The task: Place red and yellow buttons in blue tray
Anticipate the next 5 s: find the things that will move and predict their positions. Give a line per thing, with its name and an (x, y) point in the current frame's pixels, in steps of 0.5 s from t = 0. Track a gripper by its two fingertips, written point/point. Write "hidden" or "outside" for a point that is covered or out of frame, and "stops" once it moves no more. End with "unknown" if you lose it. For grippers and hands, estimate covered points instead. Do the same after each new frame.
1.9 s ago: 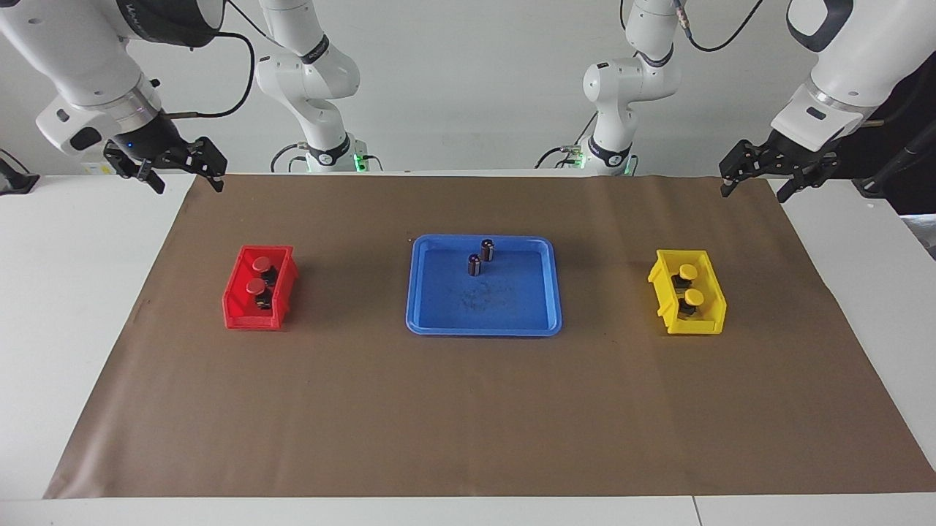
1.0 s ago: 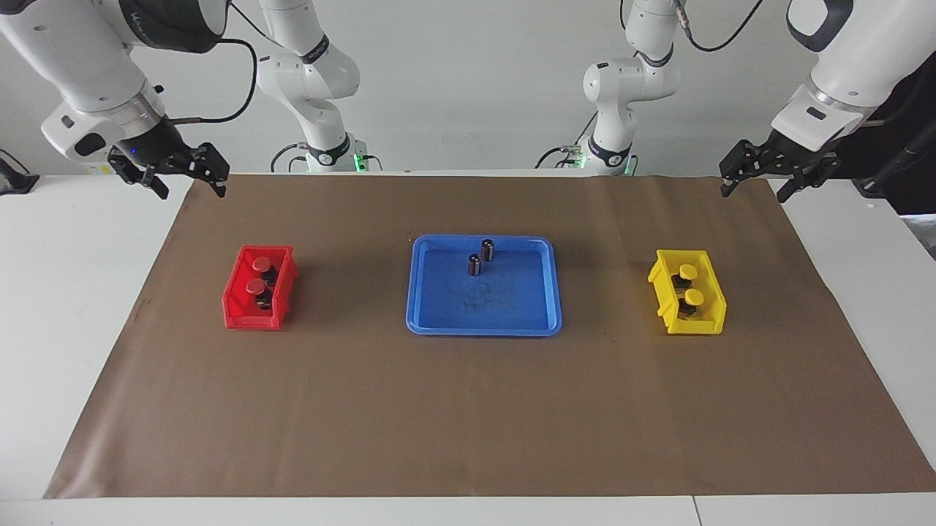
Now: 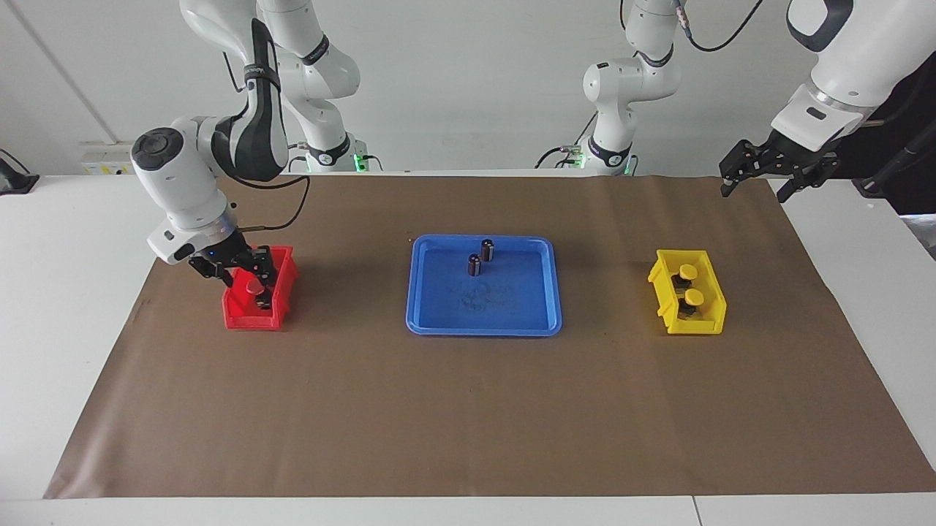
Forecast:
red button: (259, 292) (259, 292) (259, 292) (257, 291) (247, 283) (315, 281) (457, 286) (463, 291) stops
yellow button: (690, 302) (690, 302) (690, 302) (690, 302) (690, 302) (690, 302) (690, 302) (690, 302) (690, 302) (696, 296) (638, 280)
robot's left gripper: (728, 193)/(780, 198) (728, 193)/(780, 198) (724, 192)/(776, 197) (722, 191)/(774, 197) (727, 190)/(779, 197) (697, 221)/(745, 221) (696, 247)/(741, 247) (695, 297)/(726, 295) (684, 302)/(713, 300) (686, 304)/(703, 304) (653, 272)/(672, 270)
robot's right gripper: (232, 286)/(264, 284) (238, 290)/(268, 288) (239, 291)/(268, 288) (247, 292)/(266, 290) (229, 281)/(250, 278) (312, 279)/(334, 277) (451, 282)/(470, 283) (460, 292)/(478, 294) (430, 286)/(473, 291) (270, 252)/(318, 253) (229, 263)/(265, 261)

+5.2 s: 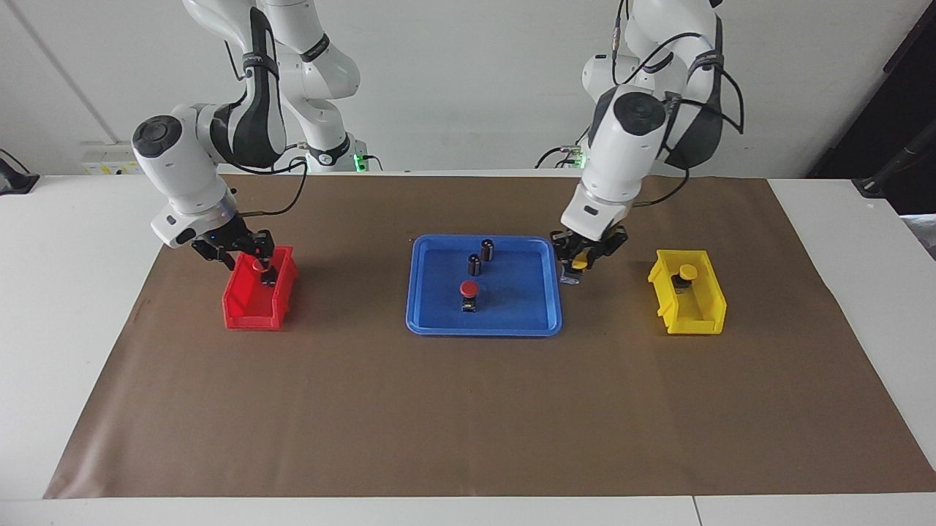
red button: (265, 270) (265, 270) (265, 270) (265, 270) (264, 270) (273, 270) (359, 277) (431, 294) (435, 302) stops
yellow button: (575, 270) (506, 282) (497, 289) stops
yellow button: (684, 278) (684, 278) (684, 278) (684, 278) (684, 278) (684, 278) (684, 278) (688, 277) (639, 270) (561, 274) (529, 285)
robot's left gripper: (561, 268)/(579, 267) (494, 286)/(510, 284) (491, 291)/(521, 286) (565, 268)/(607, 264) (690, 286)/(729, 285) (685, 285)/(716, 284) (679, 275)/(708, 274) (679, 278)/(697, 278) (676, 261)/(695, 260) (529, 266)/(546, 264) (523, 287)/(539, 285)
robot's right gripper: (235, 268)/(267, 267) (245, 269)/(272, 268) (248, 268)/(275, 267) (246, 269)/(273, 267) (251, 269)/(271, 267) (240, 262)/(259, 259) (360, 276)/(381, 275) (430, 293)/(449, 294) (426, 297)/(445, 298) (391, 288)/(435, 292) (279, 239)/(328, 248)

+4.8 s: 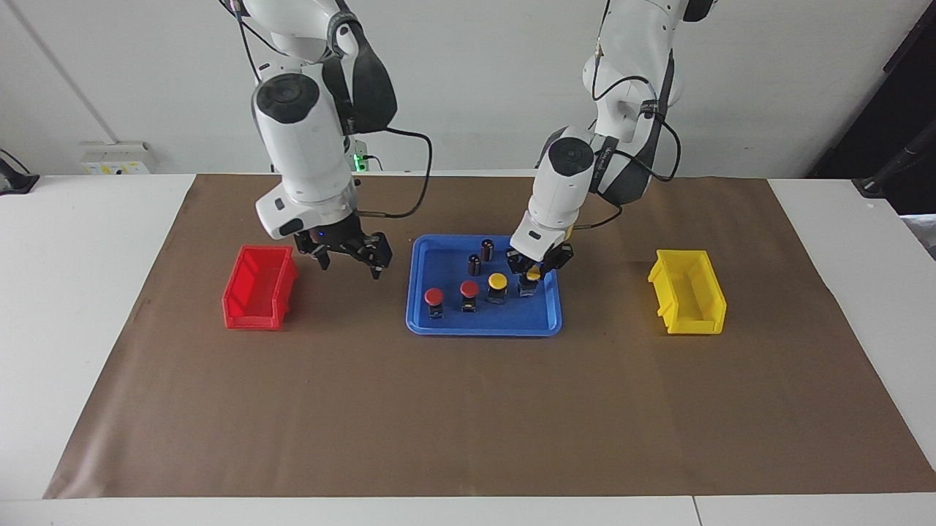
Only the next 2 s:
robot's left gripper: (523, 279)/(540, 277) (525, 289)/(550, 286) (596, 260)/(641, 256) (697, 226)/(745, 227) (712, 209)/(761, 212)
robot's right gripper: (333, 269)/(380, 277) (212, 202)/(263, 208) (173, 186)/(226, 189) stops

